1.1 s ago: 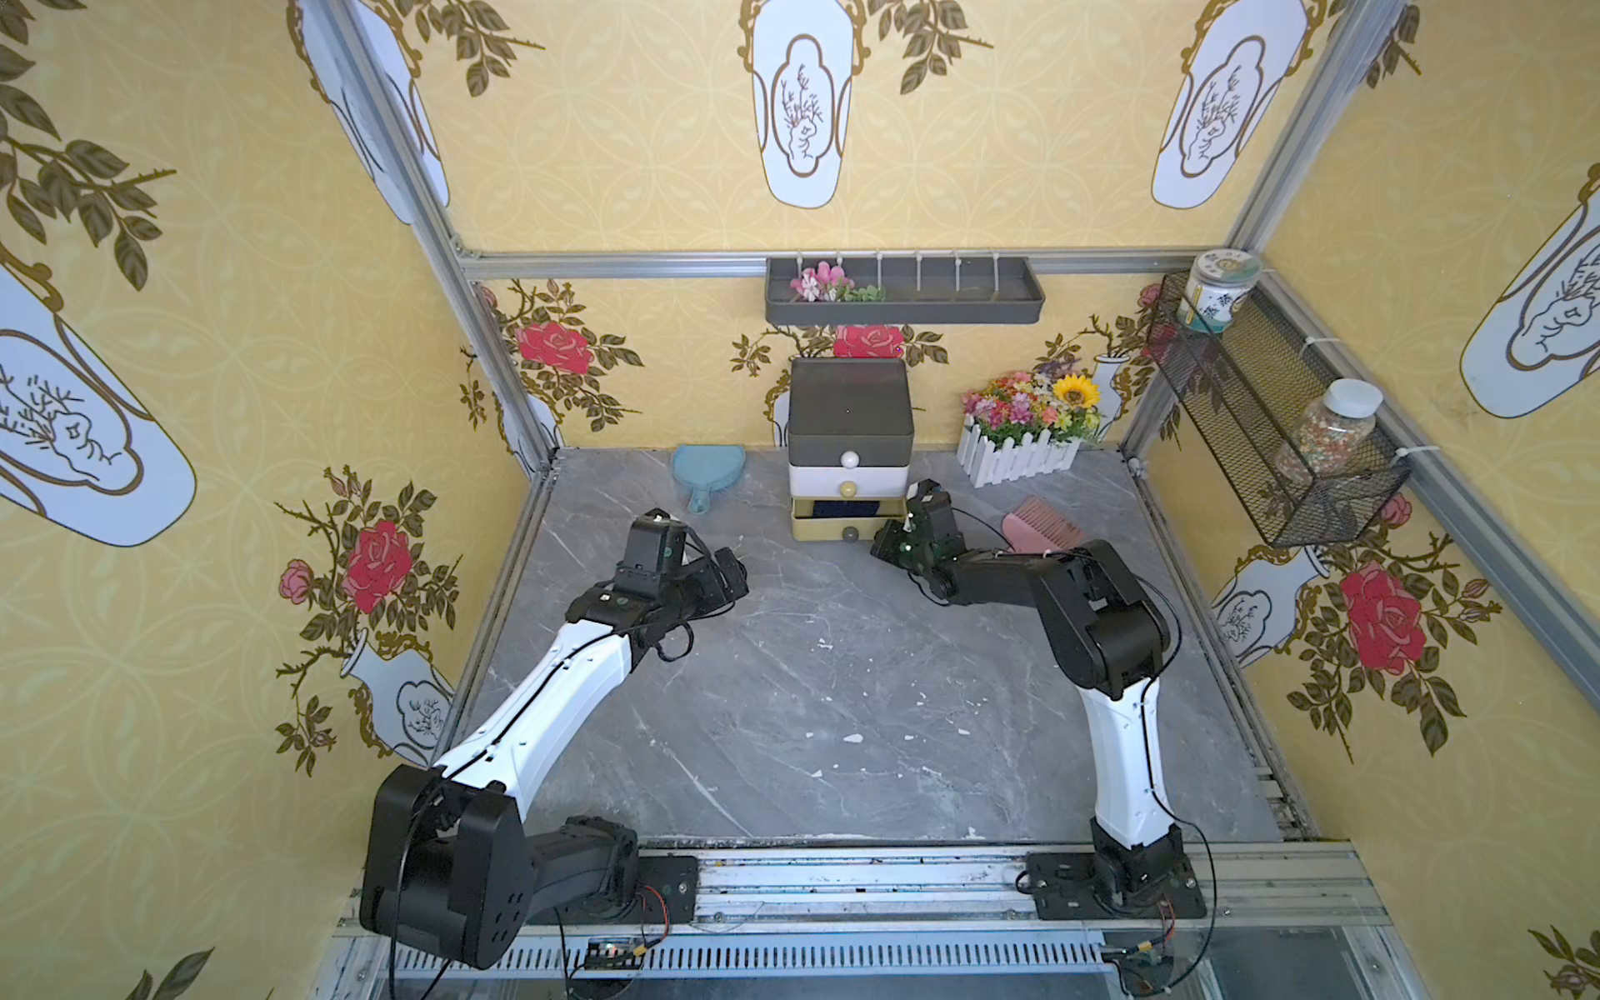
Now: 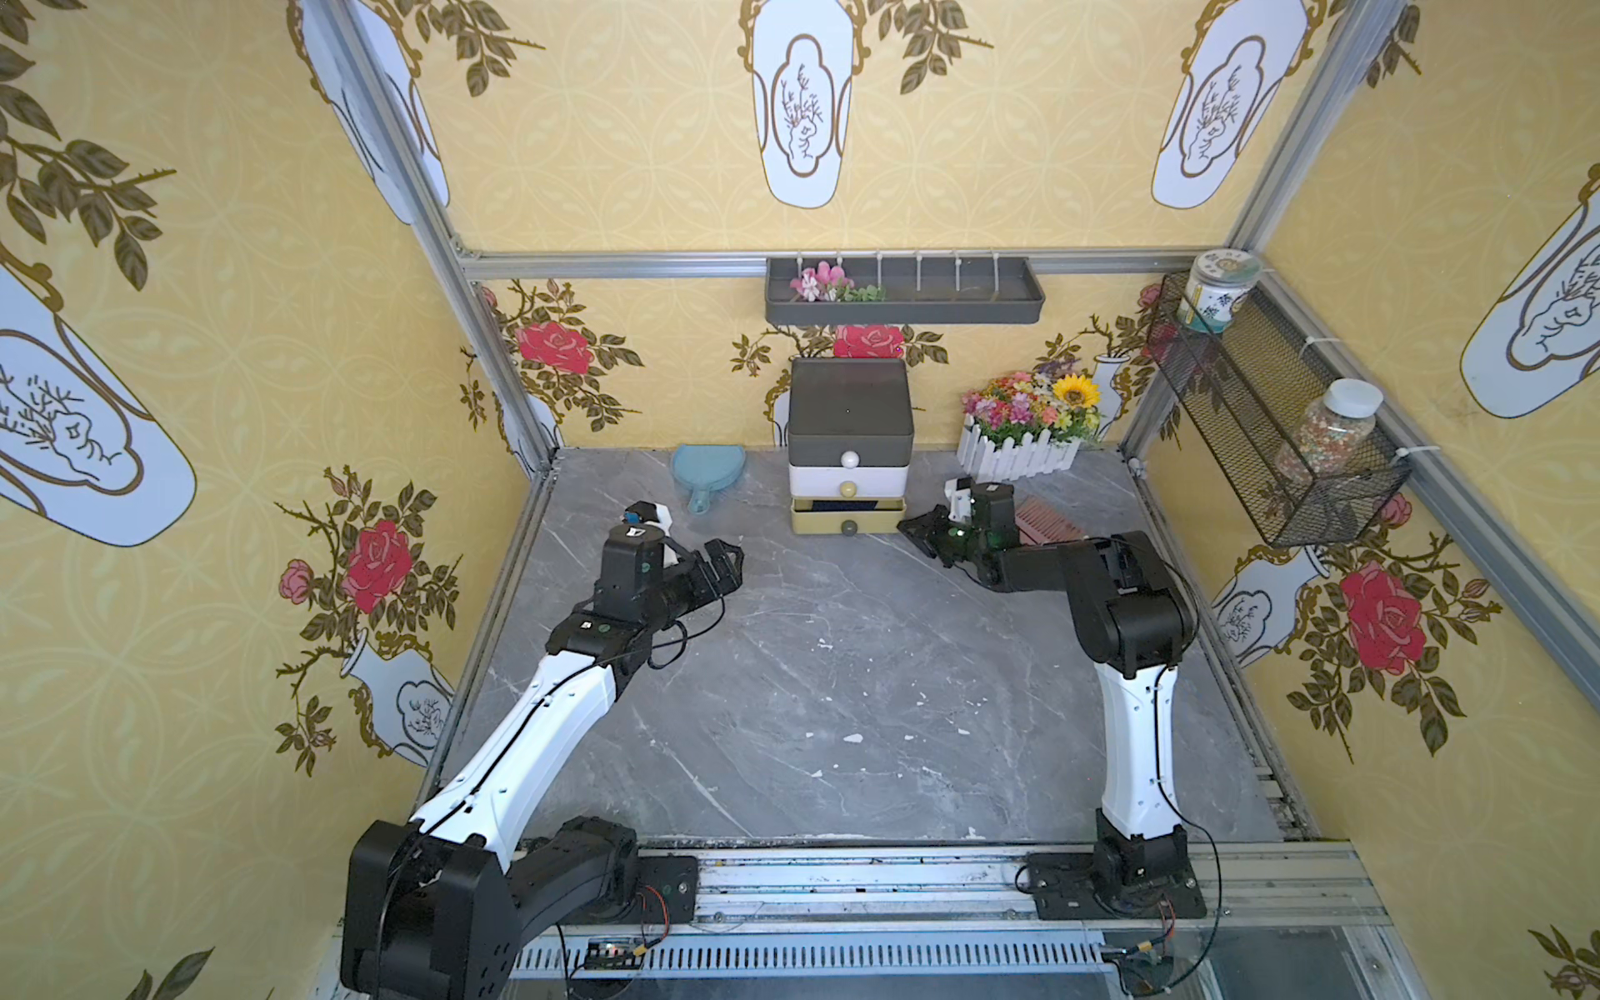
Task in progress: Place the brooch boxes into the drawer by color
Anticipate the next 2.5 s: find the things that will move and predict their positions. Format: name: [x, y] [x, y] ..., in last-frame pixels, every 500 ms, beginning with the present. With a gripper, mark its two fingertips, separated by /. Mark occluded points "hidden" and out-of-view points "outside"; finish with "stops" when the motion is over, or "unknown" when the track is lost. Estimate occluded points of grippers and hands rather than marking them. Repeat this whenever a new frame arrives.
robot's left gripper: [689, 577]/[741, 552] [686, 578]/[738, 554] [655, 559]/[711, 536] [574, 596]/[639, 570] [568, 632]/[630, 607] [576, 620]/[637, 599]
robot's right gripper: [899, 525]/[899, 526] [894, 511]/[895, 512] [902, 507]/[929, 538] [978, 501]/[1030, 517] [1036, 583]/[1099, 593] [1024, 626]/[1084, 629]

